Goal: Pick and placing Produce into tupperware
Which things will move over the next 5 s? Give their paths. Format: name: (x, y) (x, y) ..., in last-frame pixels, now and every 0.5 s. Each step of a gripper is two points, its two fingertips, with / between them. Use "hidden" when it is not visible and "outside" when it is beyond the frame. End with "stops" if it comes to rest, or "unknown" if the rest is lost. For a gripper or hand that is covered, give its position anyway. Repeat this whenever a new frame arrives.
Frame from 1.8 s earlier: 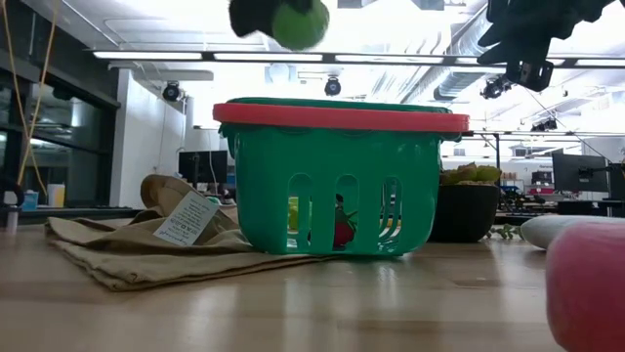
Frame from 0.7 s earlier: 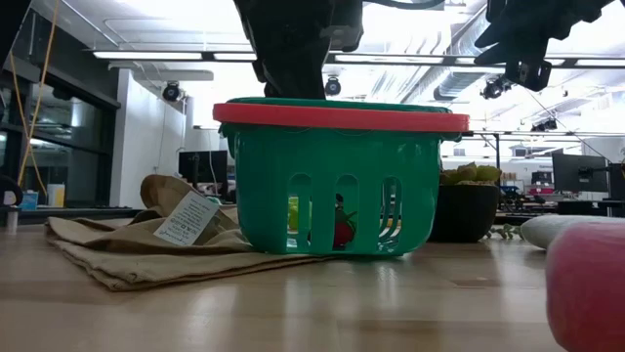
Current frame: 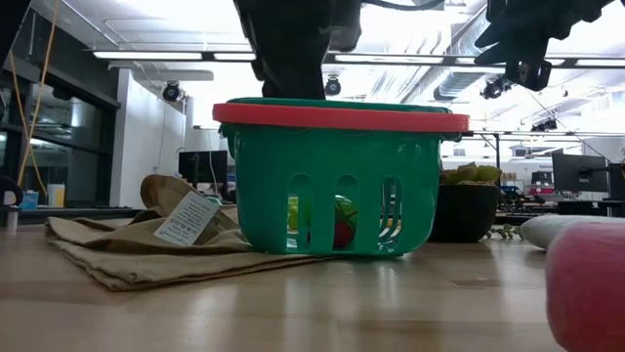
robot's left gripper: (319, 146)/(326, 134) (304, 51)/(303, 37) (251, 42)/(251, 40) (220, 28)/(221, 27) (187, 121)/(189, 120) (199, 124)/(201, 123) (208, 150)/(210, 149) (231, 149)/(232, 148) (238, 123)/(238, 123) (218, 142)/(225, 142) (207, 160)/(233, 162)
robot's right gripper: (476, 51)/(476, 64) (473, 44)/(472, 58) (474, 38)/(473, 53) (464, 46)/(464, 59) (440, 38)/(442, 51) (429, 30)/(431, 42) (444, 62)/(448, 67) (447, 74)/(450, 78) (443, 84)/(445, 88) (440, 83)/(441, 88) (435, 80)/(436, 85)

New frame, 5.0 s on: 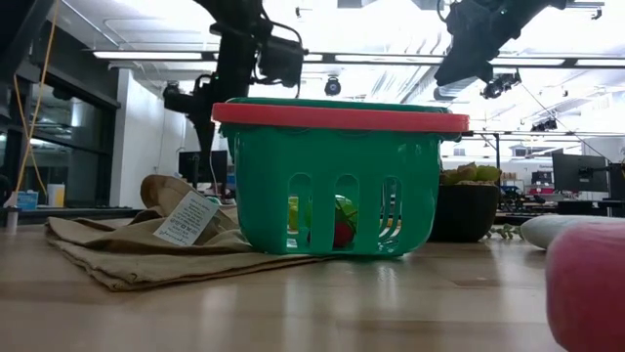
robot's left gripper: (207, 160)/(233, 162) (208, 168)/(240, 169) (201, 182)/(232, 184) (201, 191)/(232, 192) (200, 199)/(230, 199) (194, 202)/(225, 202) (197, 203)/(228, 202) (199, 207)/(230, 207) (198, 211)/(229, 211) stops

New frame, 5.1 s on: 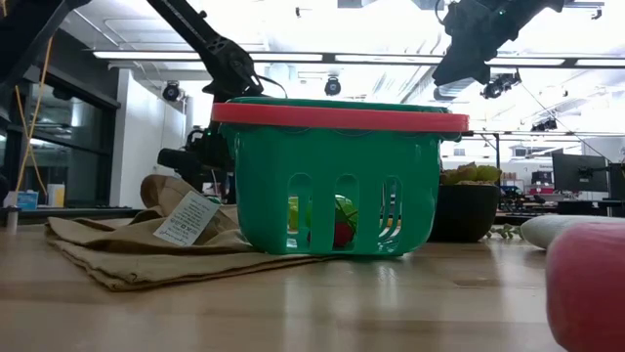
dark green bell pepper: (214, 208) (214, 208) (214, 208) (214, 208) (214, 208) (214, 208) (213, 208) (213, 208) (213, 208) (213, 203) (215, 190)

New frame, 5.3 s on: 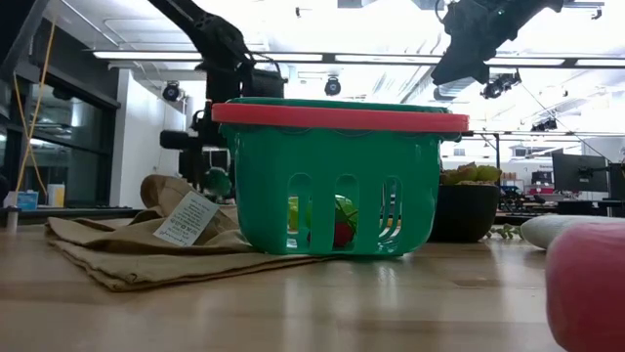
dark green bell pepper: (216, 183) (230, 125) (237, 67) (245, 25) hidden hidden hidden hidden (304, 19) (311, 69) (312, 117)
robot's left gripper: (205, 189)/(228, 188) (223, 136)/(244, 131) (236, 83)/(250, 68) (251, 42)/(253, 16) outside outside outside (304, 1)/outside (313, 45)/(321, 18) (317, 94)/(326, 73) (319, 135)/(328, 118)
robot's right gripper: (432, 78)/(433, 84) (431, 77)/(432, 83) (424, 67)/(426, 74) (418, 47)/(420, 57) (409, 18)/(410, 31) outside/(409, 9) outside/(418, 1) (459, 6)/(454, 19) outside stops

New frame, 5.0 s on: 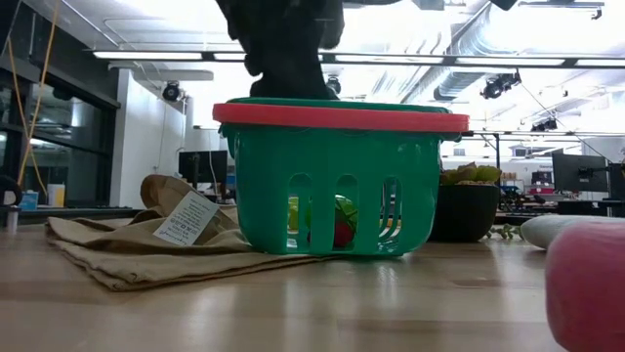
dark green bell pepper: (312, 117) (315, 132) (317, 146) (319, 181) (322, 221) stops
robot's left gripper: (319, 135)/(328, 118) (327, 147)/(337, 131) (324, 162)/(336, 149) (329, 161)/(346, 142) (335, 153)/(352, 133) (345, 80)/(357, 55) (318, 32)/(324, 18) (280, 22)/(283, 18) (269, 31)/(271, 28) (269, 30)/(270, 25) outside

